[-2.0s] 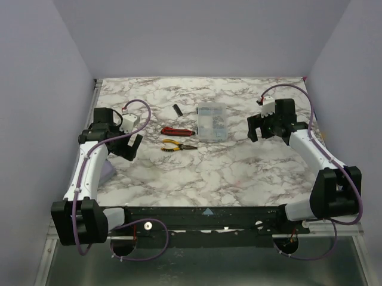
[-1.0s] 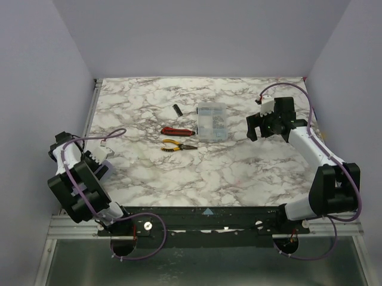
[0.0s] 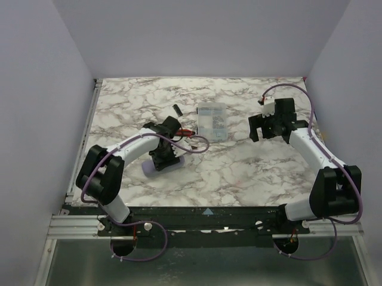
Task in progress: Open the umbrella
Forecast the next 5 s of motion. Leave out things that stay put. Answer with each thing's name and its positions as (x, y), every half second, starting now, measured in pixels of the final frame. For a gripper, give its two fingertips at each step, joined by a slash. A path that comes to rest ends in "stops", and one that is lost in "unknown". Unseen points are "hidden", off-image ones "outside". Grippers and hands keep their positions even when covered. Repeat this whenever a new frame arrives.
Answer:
lavender zippered case: (164, 165) (188, 172) (189, 172) (197, 167) (195, 171) (193, 167) (192, 166) (192, 167) (225, 157) (230, 163) (230, 163)
robot's left gripper: (158, 161)/(161, 170) (180, 168)/(187, 181) (160, 172)/(161, 181) (181, 185)/(181, 189) (196, 177)/(196, 182) (185, 167)/(186, 175) (154, 146)/(164, 158) (137, 140)/(154, 152) (171, 151)/(178, 166) (199, 175)/(202, 185) (206, 173)/(209, 178)
robot's right gripper: (251, 136)/(269, 130) (252, 142)/(271, 136) (251, 150)/(268, 145) (248, 150)/(264, 148) (242, 151)/(255, 150) (240, 152)/(252, 149) (204, 159)/(210, 141) (194, 172)/(194, 156) (227, 164)/(229, 152) (232, 169)/(233, 157) (232, 170)/(232, 158)

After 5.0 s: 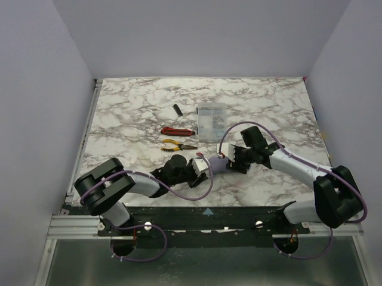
lavender zippered case: (230, 163) (230, 163) (230, 164) (229, 166) (230, 167) (236, 166) (238, 167) (235, 165) (232, 166) (228, 169) (229, 167)
robot's left gripper: (206, 173)/(209, 178) (209, 172)/(211, 176) (208, 173)/(208, 173) (206, 167)/(206, 168) (208, 171)/(208, 171) (216, 175)/(216, 175) (222, 180)/(222, 180) (222, 180)/(222, 180) (220, 168)/(220, 169) (214, 156)/(214, 157) (211, 159)/(211, 159)
robot's right gripper: (232, 170)/(232, 158) (231, 170)/(232, 159) (232, 171)/(231, 159) (233, 172)/(229, 159) (236, 157)/(243, 139) (242, 148)/(259, 149) (237, 157)/(250, 163) (239, 160)/(240, 160) (233, 157)/(234, 158) (228, 163)/(229, 163) (229, 159)/(239, 151)

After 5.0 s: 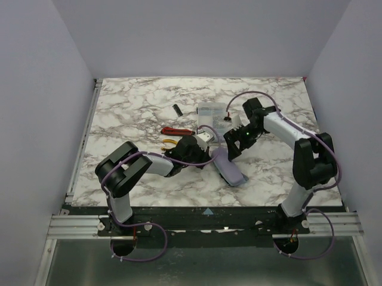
lavender zippered case: (229, 167) (232, 168) (232, 167) (232, 166) (231, 164) (232, 164) (225, 157) (230, 157) stops
blue folding umbrella: hidden (232, 169) (232, 168) (232, 166) hidden hidden (226, 159) (230, 158) (230, 158) hidden hidden
robot's left gripper: (211, 159)/(211, 159) (214, 163)/(214, 163) (212, 162)/(212, 163) (209, 164)/(209, 164) (208, 167)/(209, 167) (209, 167)/(209, 167) (210, 174)/(210, 174) (220, 177)/(220, 177) (220, 178)/(220, 178) (220, 178)/(220, 178) (217, 174)/(217, 175)
robot's right gripper: (229, 159)/(240, 151) (229, 176)/(240, 164) (232, 172)/(237, 166) (234, 171)/(236, 162) (239, 168)/(235, 159) (240, 167)/(229, 153) (241, 146)/(249, 129) (237, 151)/(249, 156) (231, 158)/(238, 162) (234, 159)/(234, 159) (235, 159)/(236, 159)

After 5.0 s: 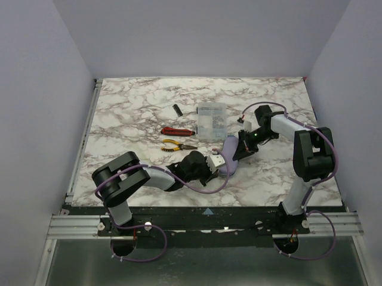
lavender zippered case: (229, 157) (229, 157) (230, 156) (230, 158) (228, 159) (227, 160) (227, 161) (226, 162) (225, 163) (251, 152) (265, 130)
blue folding umbrella: hidden hidden hidden (233, 159) (233, 159) (233, 159) (233, 159) (232, 159) (229, 161) (255, 150) (272, 120)
robot's left gripper: (217, 175)/(218, 175) (216, 163)/(216, 163) (217, 153)/(218, 154) (206, 146)/(214, 157) (196, 140)/(206, 148) (200, 142)/(211, 147) (207, 149)/(218, 153) (203, 154)/(214, 157) (202, 154)/(213, 158) (200, 147)/(213, 153) (189, 132)/(203, 140)
robot's right gripper: (235, 159)/(236, 159) (235, 160)/(235, 160) (235, 159)/(235, 159) (229, 154)/(234, 153) (217, 167)/(220, 165) (215, 167)/(219, 161) (214, 168)/(219, 162) (227, 155)/(237, 150) (225, 161)/(233, 156) (256, 150)/(257, 149) (278, 119)/(281, 118)

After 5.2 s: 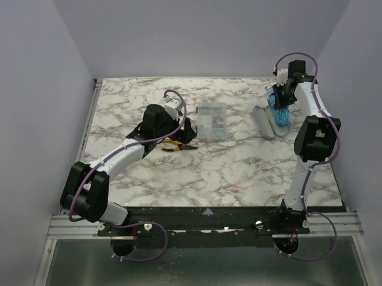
blue folding umbrella: (279, 108) (262, 86) (228, 93) (214, 110) (214, 128) (213, 136) (212, 138) (209, 144) (211, 152) (211, 158) (209, 159)
robot's left gripper: (182, 127)/(197, 135) (174, 116)/(188, 127) (189, 118)/(198, 132) (188, 115)/(197, 127) (180, 105)/(191, 120) (189, 116)/(193, 124) (191, 124)/(192, 125) (163, 103)/(164, 104) (168, 113)/(173, 139) (184, 139)/(179, 153) (164, 129)/(162, 136)
robot's right gripper: (277, 108)/(281, 107) (263, 84)/(266, 83) (221, 96)/(222, 95) (210, 112)/(211, 110) (214, 132)/(215, 128) (216, 139)/(216, 134) (215, 142)/(215, 136) (220, 151)/(220, 147) (222, 161)/(223, 157) (220, 165)/(221, 162) (222, 168)/(222, 164)

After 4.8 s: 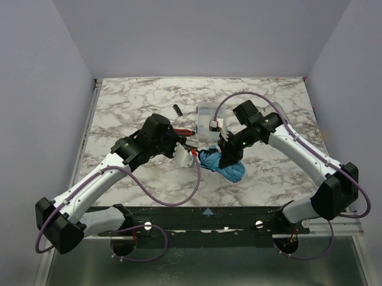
blue folding umbrella: (211, 158) (206, 161) (202, 160) (202, 160) (195, 125) (205, 83) (200, 83) (204, 86) (209, 88) (211, 86) (220, 79)
robot's left gripper: (176, 133)/(173, 141) (147, 126)/(146, 132) (135, 125)/(134, 132) (153, 114)/(150, 132) (170, 102)/(181, 128) (184, 116)/(198, 126) (201, 118)/(212, 122) (202, 127)/(204, 129) (204, 132)/(204, 135) (204, 130)/(204, 133) (179, 99)/(194, 116)
robot's right gripper: (220, 166)/(220, 162) (226, 172)/(226, 169) (227, 174)/(227, 170) (227, 176)/(227, 173) (212, 144)/(213, 142) (208, 111)/(210, 110) (202, 110)/(204, 109) (200, 103)/(209, 94) (201, 116)/(203, 105) (200, 118)/(201, 110) (203, 102)/(205, 102)

